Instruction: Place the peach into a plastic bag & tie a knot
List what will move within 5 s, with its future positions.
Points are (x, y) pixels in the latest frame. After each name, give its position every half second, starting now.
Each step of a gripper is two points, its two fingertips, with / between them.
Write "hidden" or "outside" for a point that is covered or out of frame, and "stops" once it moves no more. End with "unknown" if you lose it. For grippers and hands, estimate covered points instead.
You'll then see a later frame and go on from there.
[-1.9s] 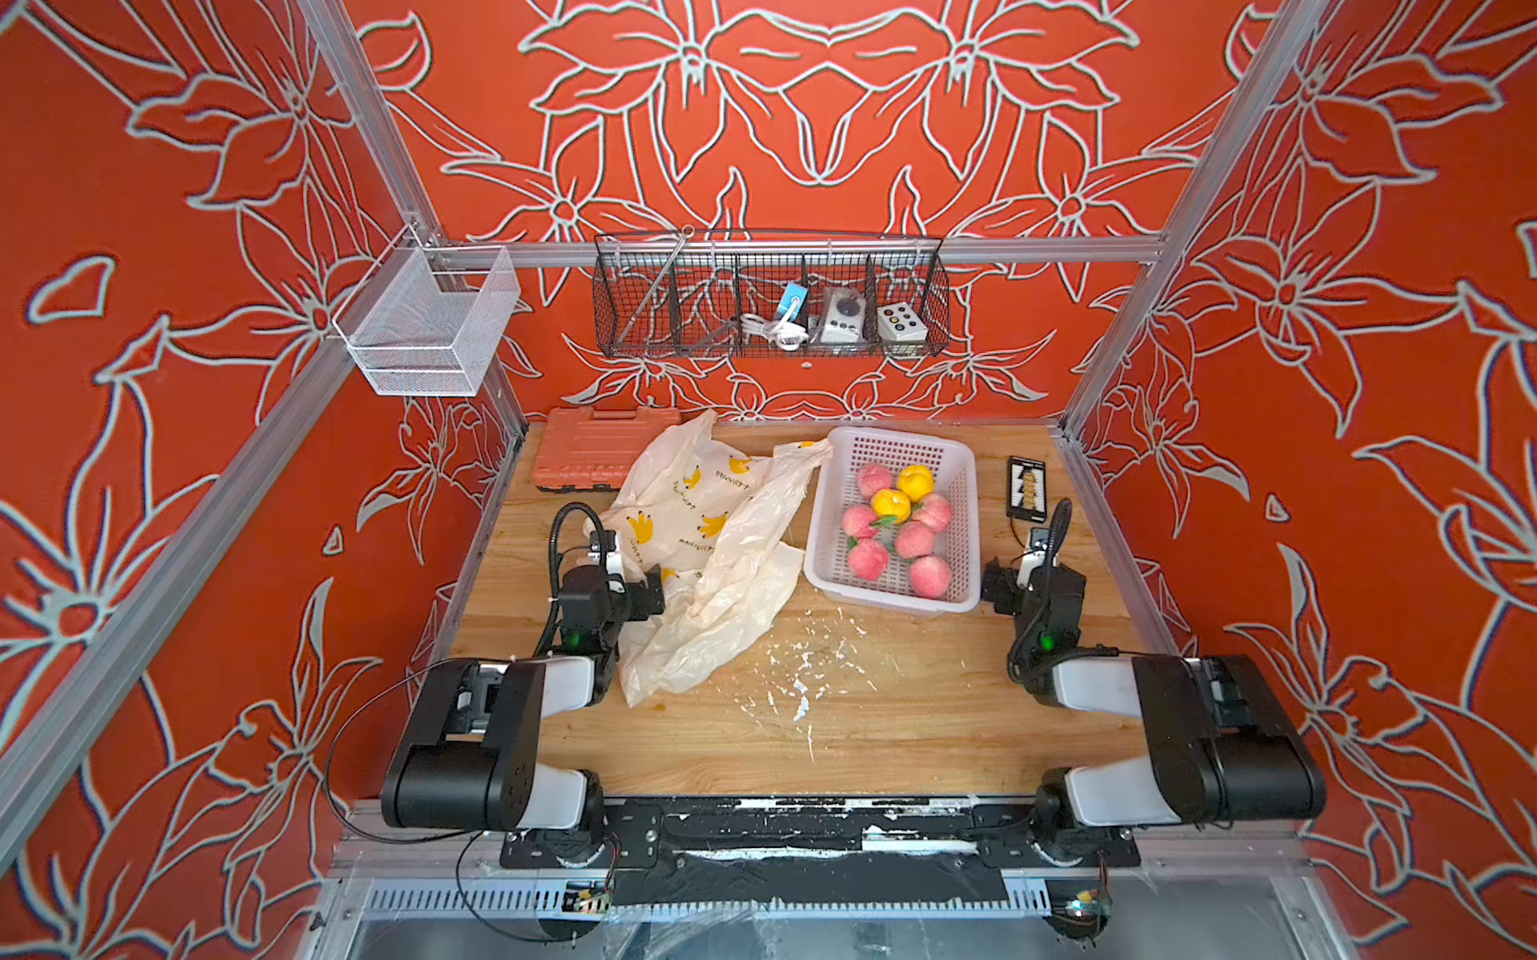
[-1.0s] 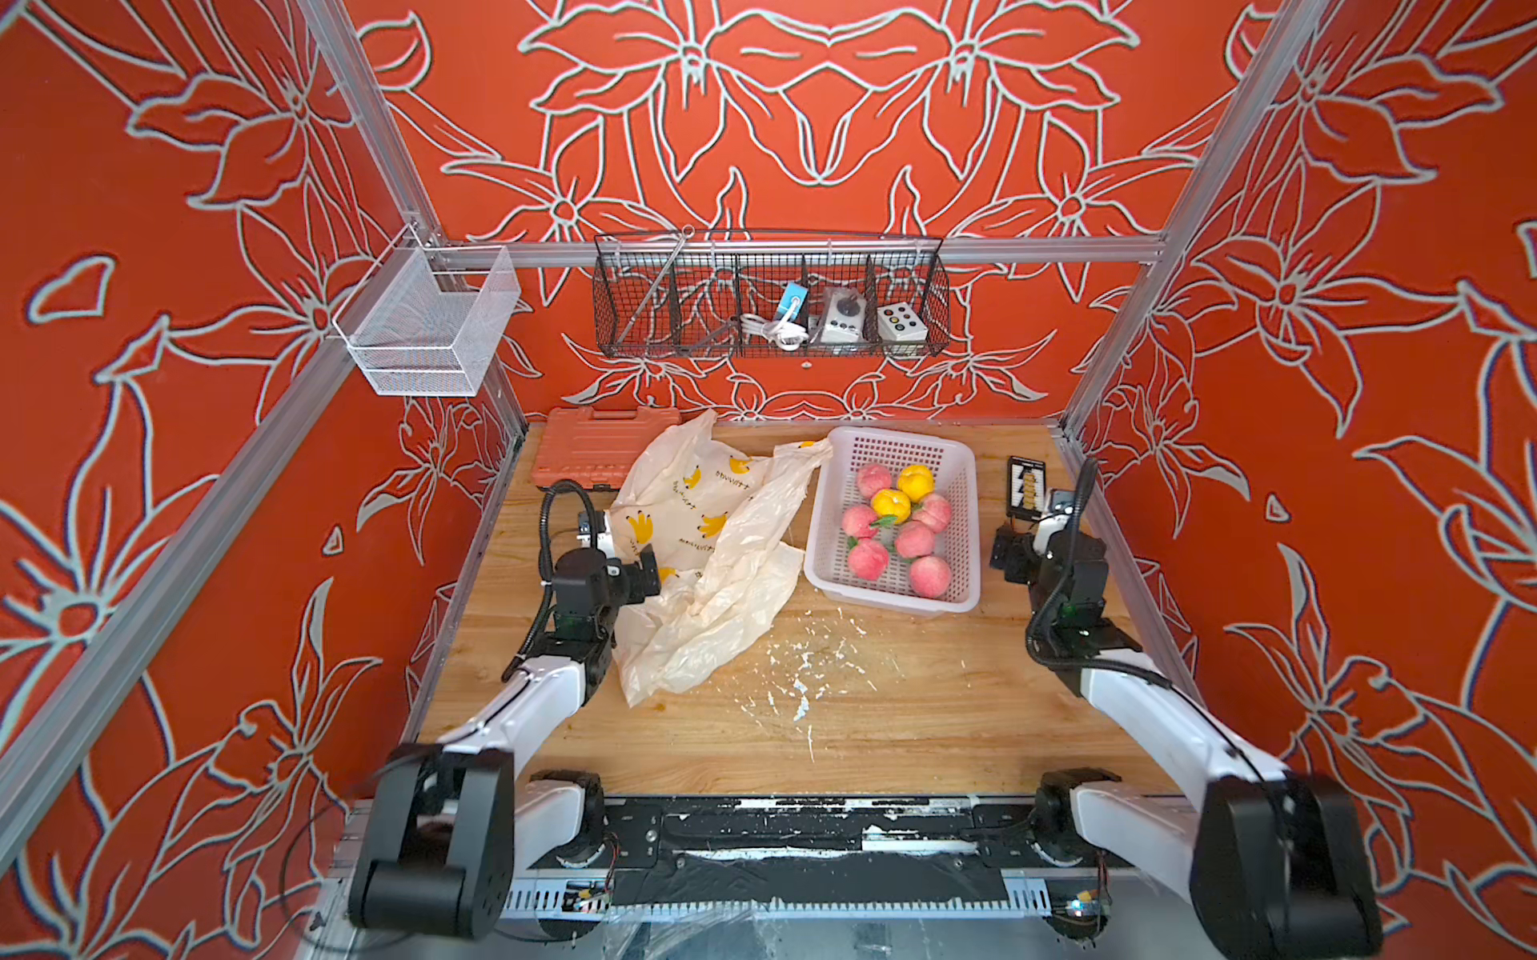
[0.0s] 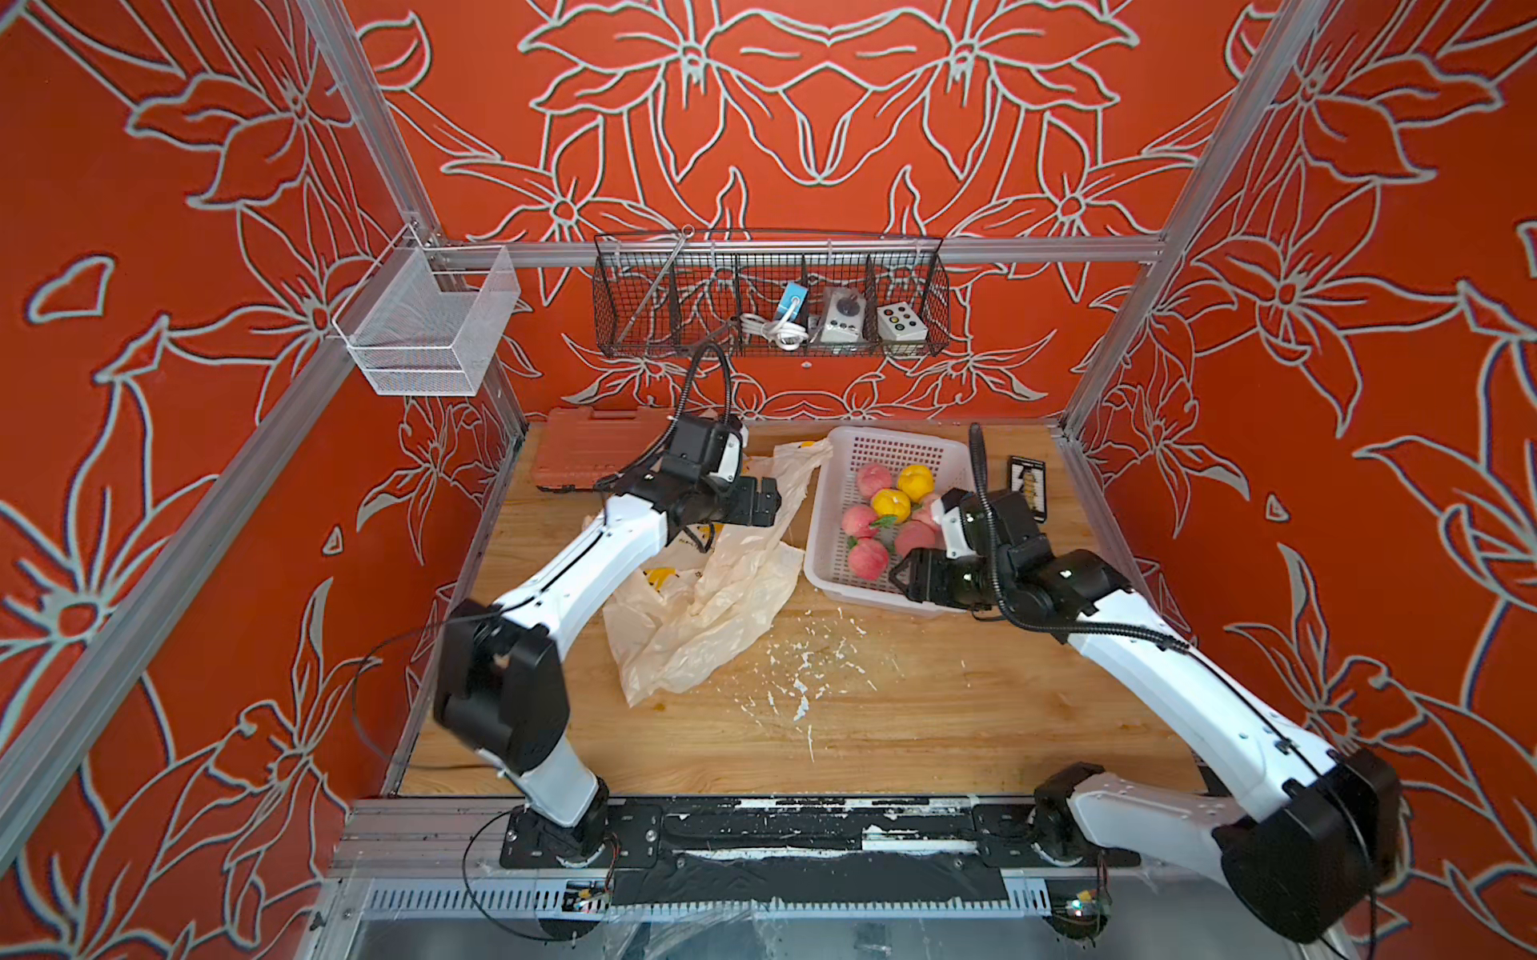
banana-print plastic bag: (696, 533) (696, 533) (668, 480) (656, 499) (692, 542) (728, 585) (755, 619) (751, 624) (754, 646) (743, 659) (733, 672)
plain plastic bag: (713, 595) (713, 595) (672, 571) (653, 566) (650, 565) stops
robot's left gripper: (723, 496)/(777, 501) (750, 486)/(752, 486) (663, 411)/(665, 412) (675, 451)/(677, 451) (784, 607)/(785, 609) (793, 643)/(794, 645) (795, 647)/(796, 649) (773, 634)/(788, 662) (697, 534)/(731, 539) (760, 590)/(801, 596) (739, 599)/(788, 601)
robot's right gripper: (890, 576)/(924, 583) (811, 641)/(840, 634) (707, 611)/(732, 602) (736, 525)/(770, 523) (864, 529)/(898, 552) (892, 537)/(917, 575) (803, 570)/(831, 595) (810, 532)/(811, 532) (823, 535)/(824, 535) (861, 575)/(884, 575) (819, 642)/(842, 637)

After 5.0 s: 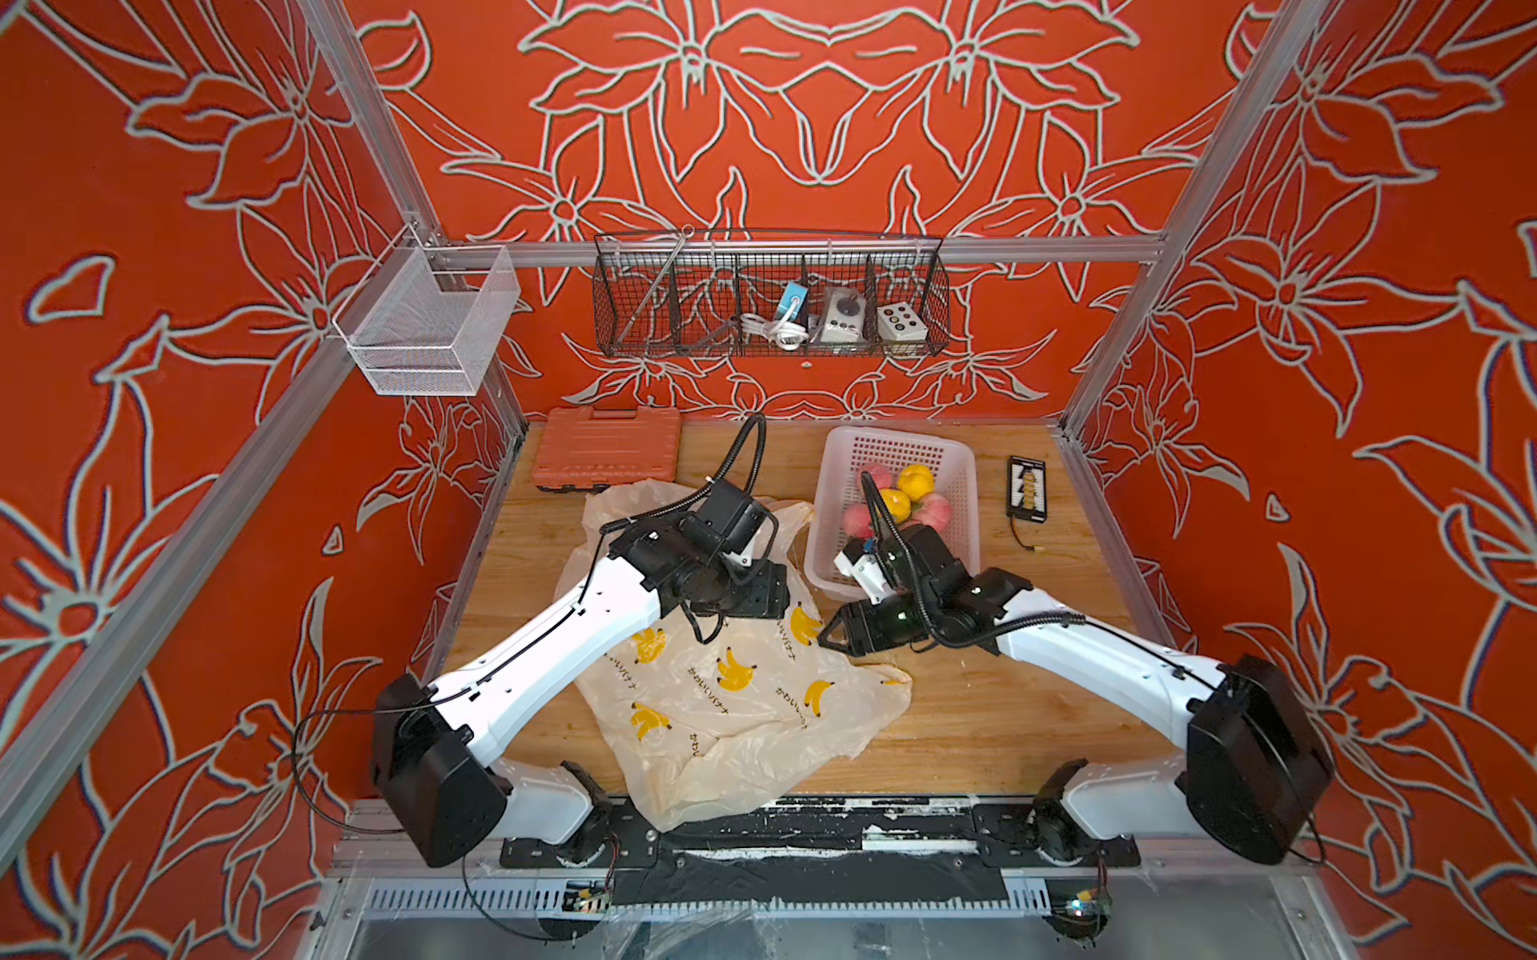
banana-print plastic bag: (733, 672) (733, 672) (730, 674) (724, 676) (721, 679) (748, 650) (767, 635) (765, 643) stops
pink peach: (915, 540) (915, 540) (915, 540) (915, 540) (915, 540) (915, 540) (915, 540) (909, 536) (895, 527) (881, 518) hidden
robot's left gripper: (739, 599)/(788, 601) (747, 589)/(802, 591) (741, 601)/(795, 604) (747, 598)/(805, 599) (759, 601)/(797, 607) (775, 577)/(776, 577) (753, 571)/(754, 572) (765, 573)/(766, 574) (774, 574)/(775, 575) (782, 574)/(783, 575) (789, 567)/(790, 568)
robot's right gripper: (819, 642)/(842, 637) (815, 660)/(834, 649) (813, 676)/(823, 669) (797, 666)/(797, 665) (789, 666)/(789, 665) (816, 626)/(832, 611) (896, 523)/(935, 529) (887, 537)/(941, 538) (897, 544)/(928, 544) (867, 539)/(891, 532) (780, 594)/(822, 586)

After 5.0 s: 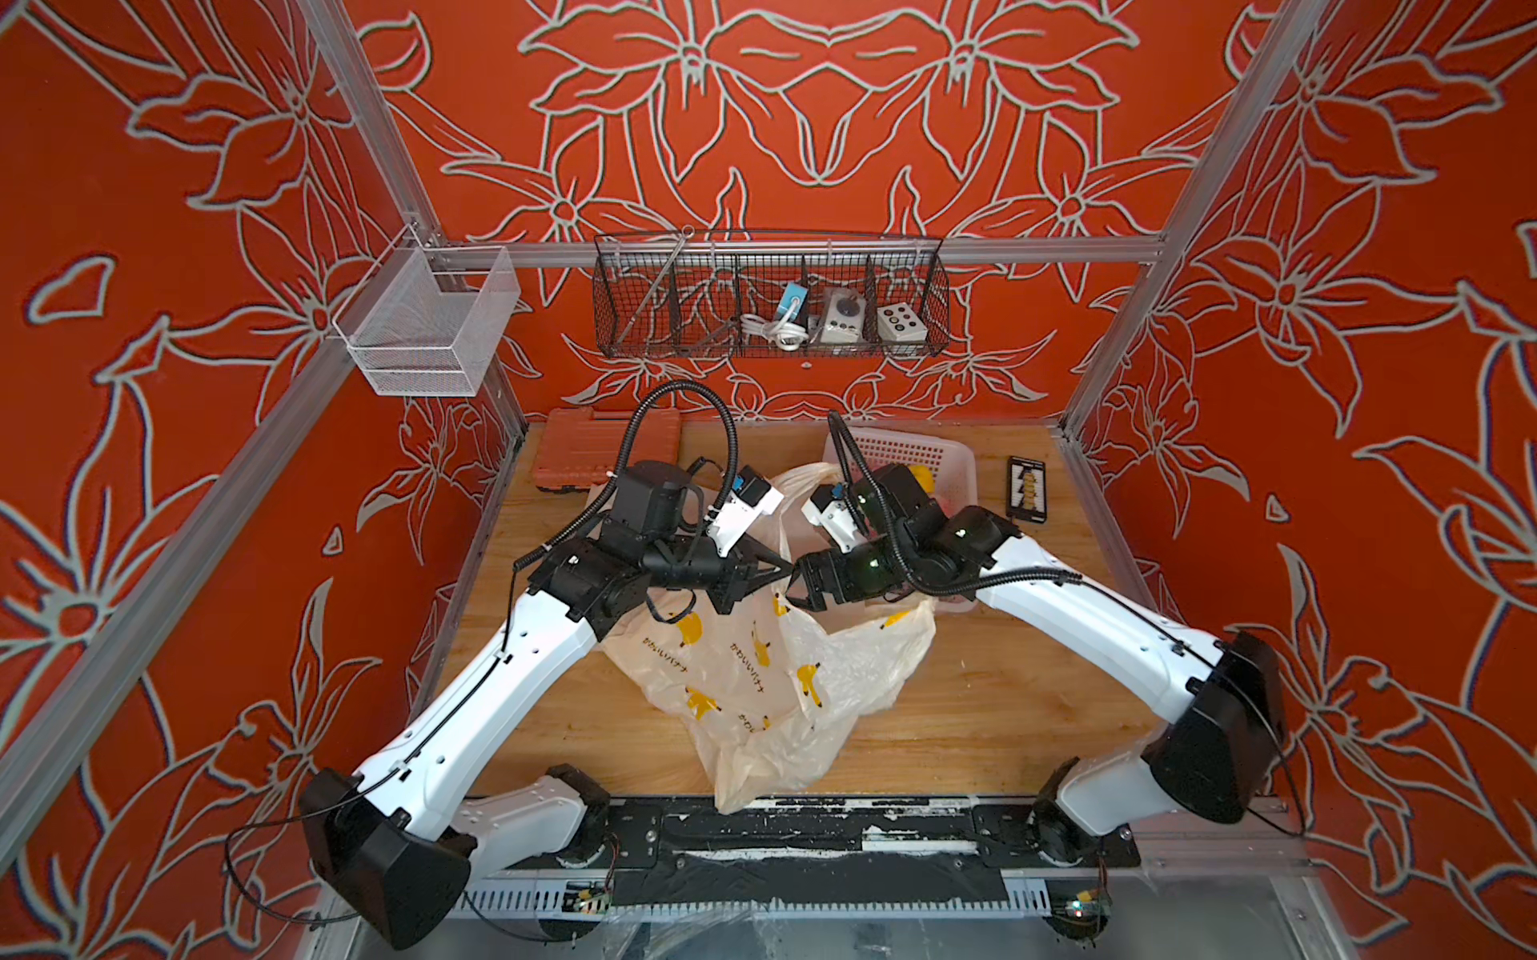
banana-print plastic bag: (773, 648) (764, 636) (764, 636) (764, 640) (764, 643) (759, 631) (754, 598) (757, 600) (762, 611) stops
pink peach: hidden (929, 576) (929, 576) (885, 563) (841, 550) hidden hidden hidden hidden hidden hidden
pink peach: hidden (850, 564) (850, 564) hidden hidden (850, 564) hidden hidden hidden (816, 533) hidden
robot's left gripper: (789, 567)/(790, 568) (771, 550)/(772, 551) (764, 554)/(765, 555) (765, 558)/(766, 559) (775, 564)/(776, 565) (774, 541)/(775, 542) (744, 503)/(745, 504) (749, 506)/(750, 507) (765, 525)/(766, 526) (785, 530)/(785, 531) (762, 512)/(763, 513)
robot's right gripper: (780, 594)/(822, 586) (903, 530)/(955, 531) (903, 573)/(949, 570) (909, 543)/(935, 543) (832, 557)/(852, 548) (833, 515)/(861, 518) (859, 527)/(903, 539) (839, 555)/(866, 562) (880, 500)/(909, 497) (776, 546)/(802, 545) (832, 506)/(852, 510)

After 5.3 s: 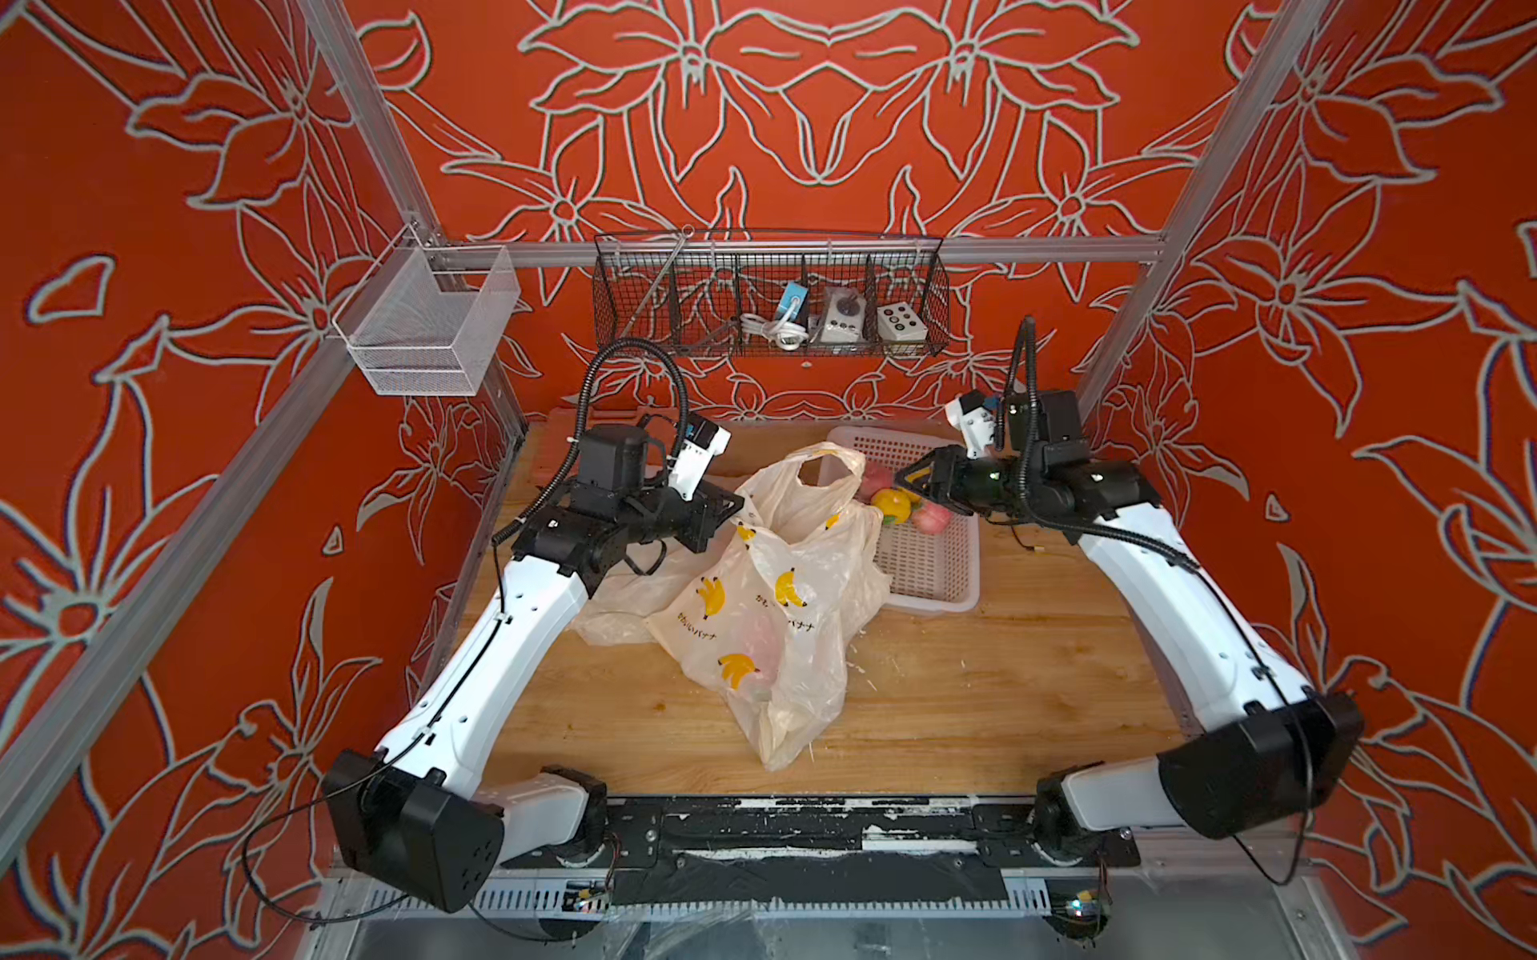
pink peach: (752, 648) (746, 655) (742, 674) stops
pink peach: (932, 511) (931, 512) (930, 517) (932, 518) hidden (925, 528) (927, 523) (927, 528) (927, 535) (926, 561) (925, 581)
yellow peach: (891, 504) (891, 504) (892, 505) (902, 507) (910, 512) (890, 525) (893, 539) (890, 543) (888, 545) (886, 545) hidden
yellow peach: (915, 482) hidden hidden hidden (913, 482) (913, 482) hidden (912, 483) (910, 479) (897, 481) (843, 528)
robot's left gripper: (740, 501)/(742, 502) (736, 502)/(737, 503) (739, 510)/(740, 511) (744, 513)/(745, 513) (767, 522)/(768, 523) (755, 527)/(756, 528) (748, 522)/(749, 523) (751, 521)/(752, 522) (752, 521)/(752, 522) (765, 520)/(766, 521) (788, 525)/(788, 526)
robot's right gripper: (896, 478)/(912, 486) (883, 496)/(924, 504) (872, 503)/(905, 508) (902, 487)/(933, 493) (901, 499)/(933, 500) (874, 522)/(914, 528) (884, 489)/(926, 492) (896, 468)/(938, 472) (897, 480)/(917, 484) (912, 477)/(938, 477) (808, 547)/(831, 540)

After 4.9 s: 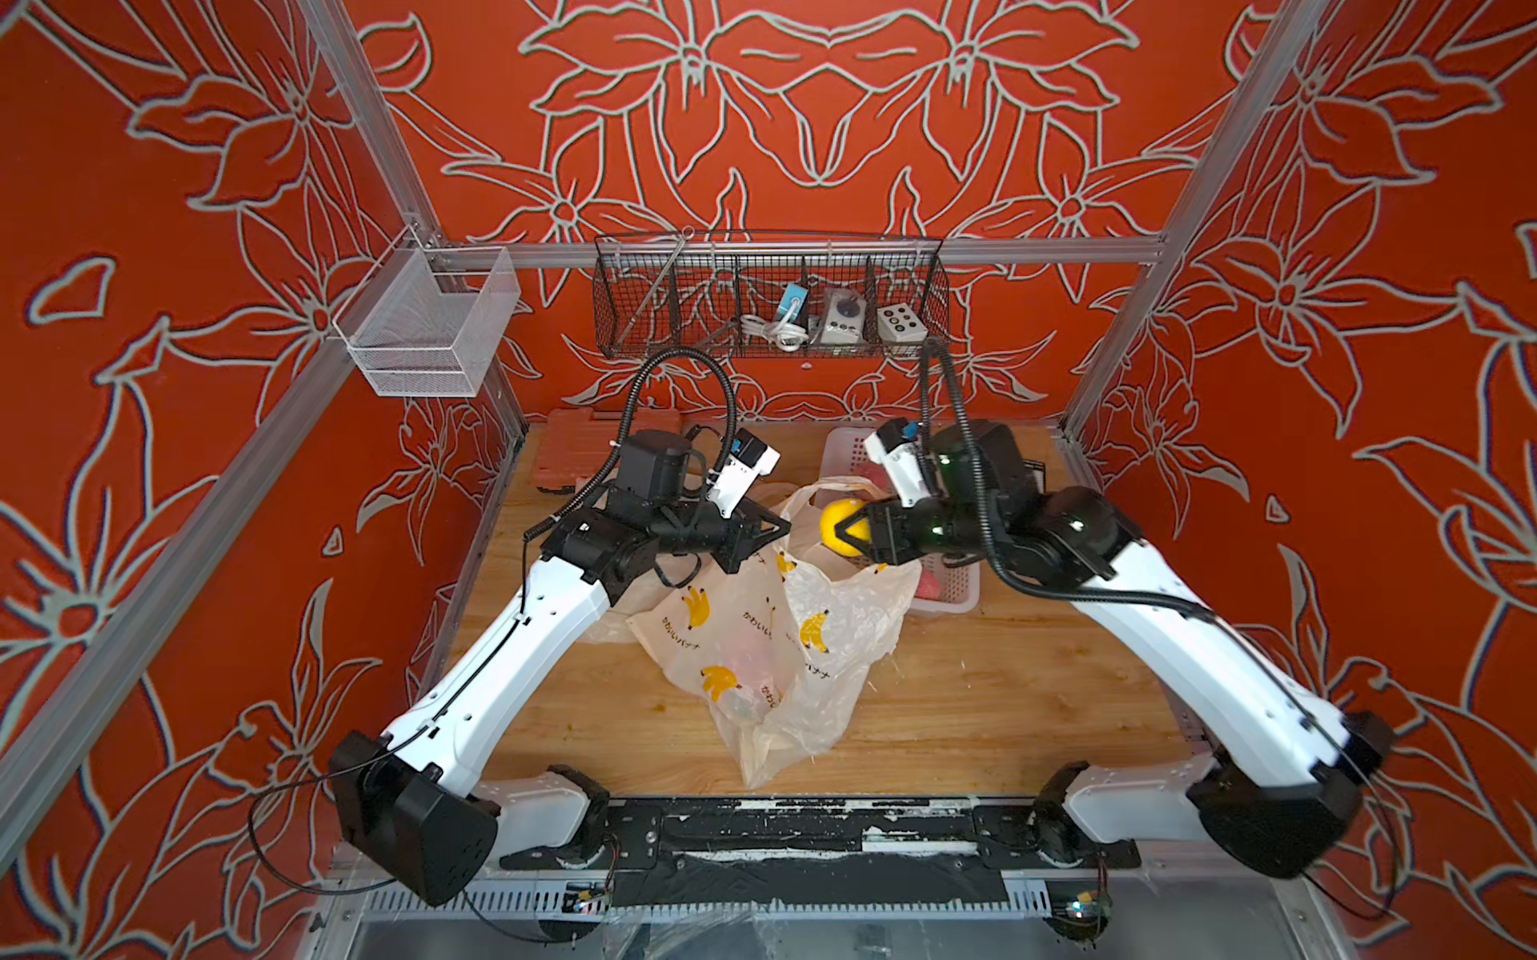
banana-print plastic bag: (773, 626) (768, 631) (768, 631) (782, 619) (832, 598) (868, 594) (871, 593) (872, 593) (893, 591) stops
pink peach: (747, 679) (745, 684) (745, 684) (778, 685) (843, 676) (860, 665) (860, 665) (860, 665) (887, 667) (893, 667) (879, 660)
robot's left gripper: (787, 525)/(788, 526) (785, 523)/(786, 523) (781, 526)/(782, 527) (782, 528)/(783, 529) (786, 533)/(788, 534) (851, 563)/(852, 563) (853, 563)/(854, 564) (852, 570)/(854, 571) (764, 489)/(825, 531) (793, 459)/(836, 501) (846, 460)/(874, 496)
robot's right gripper: (838, 528)/(862, 522) (792, 566)/(830, 556) (891, 581)/(948, 593) (868, 588)/(880, 596) (892, 448)/(893, 448) (960, 490)/(999, 493) (858, 439)/(912, 432) (806, 443)/(820, 444) (824, 417)/(825, 417) (821, 428)/(822, 428) (800, 430)/(801, 430)

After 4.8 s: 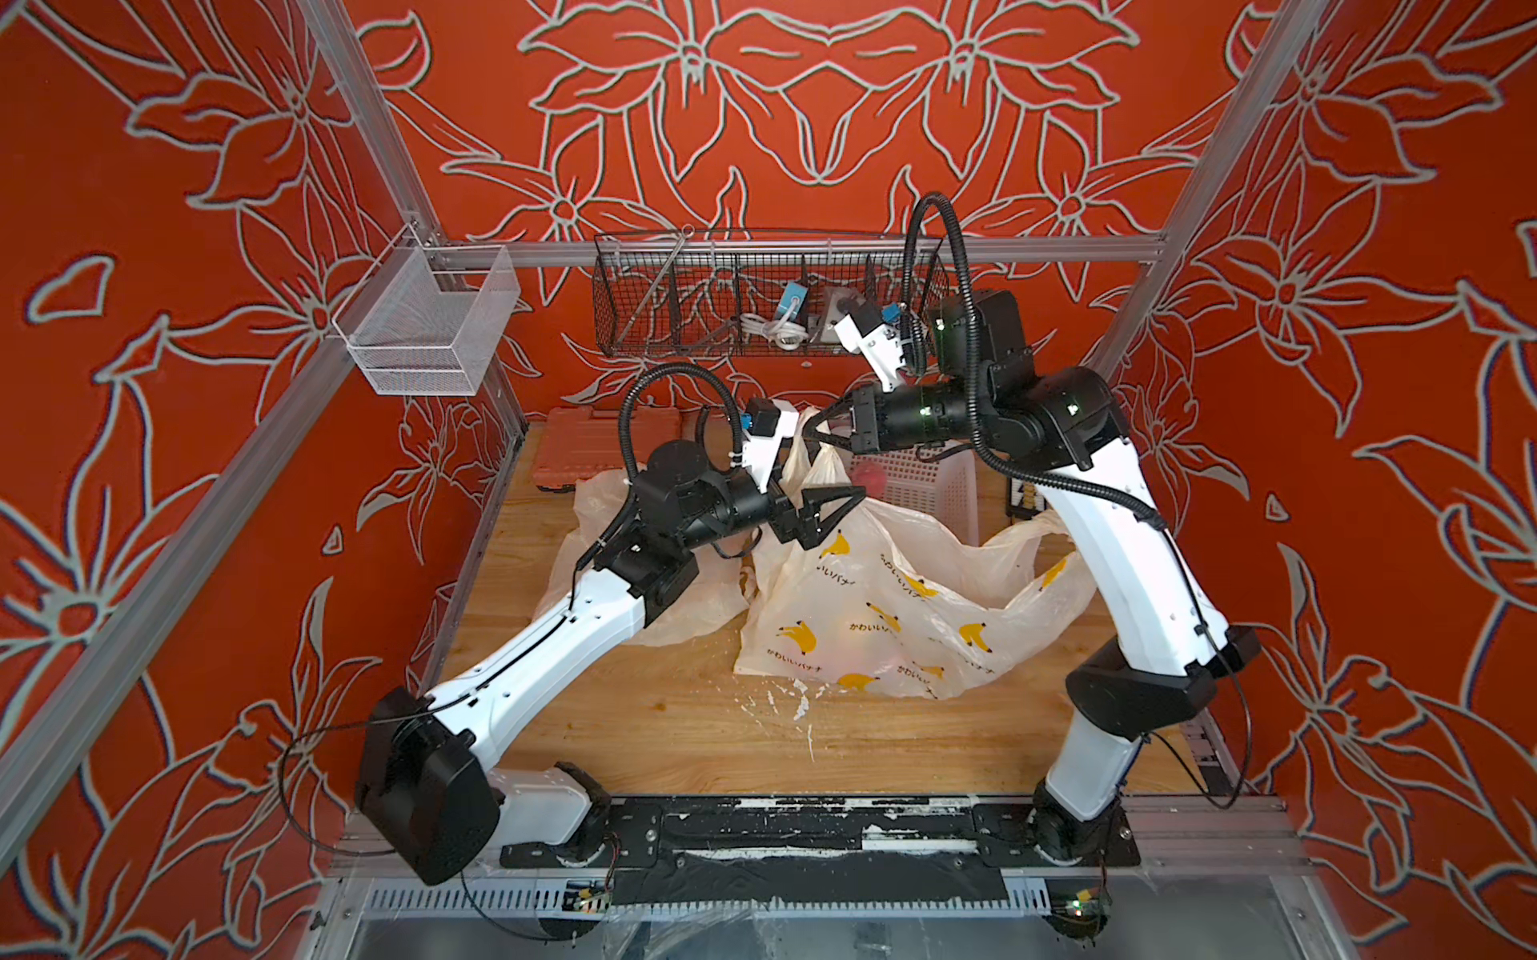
banana-print plastic bag: (893, 590) (891, 590) (865, 590) (839, 580) (826, 581) (824, 583) (857, 576) (848, 598) (841, 586) stops
pink peach: (884, 662) (872, 658) (843, 662) (829, 661) (819, 660) (816, 665) (857, 665) (850, 672) (838, 667) stops
robot's left gripper: (827, 449)/(864, 493) (853, 462)/(867, 482) (823, 473)/(824, 474) (764, 463)/(765, 463) (782, 473)/(782, 474) (811, 496)/(811, 497) (782, 492)/(783, 493) (786, 531)/(787, 531) (773, 514)/(773, 514) (780, 515)/(781, 515) (793, 510)/(793, 510)
robot's right gripper: (805, 430)/(806, 430) (793, 427)/(793, 427) (858, 407)/(874, 413) (961, 548)/(1009, 540) (908, 527)/(944, 525) (901, 495)/(915, 492) (922, 474)/(922, 473) (839, 495)/(854, 488) (912, 503)/(943, 486) (883, 513)/(910, 509) (873, 502)/(878, 500)

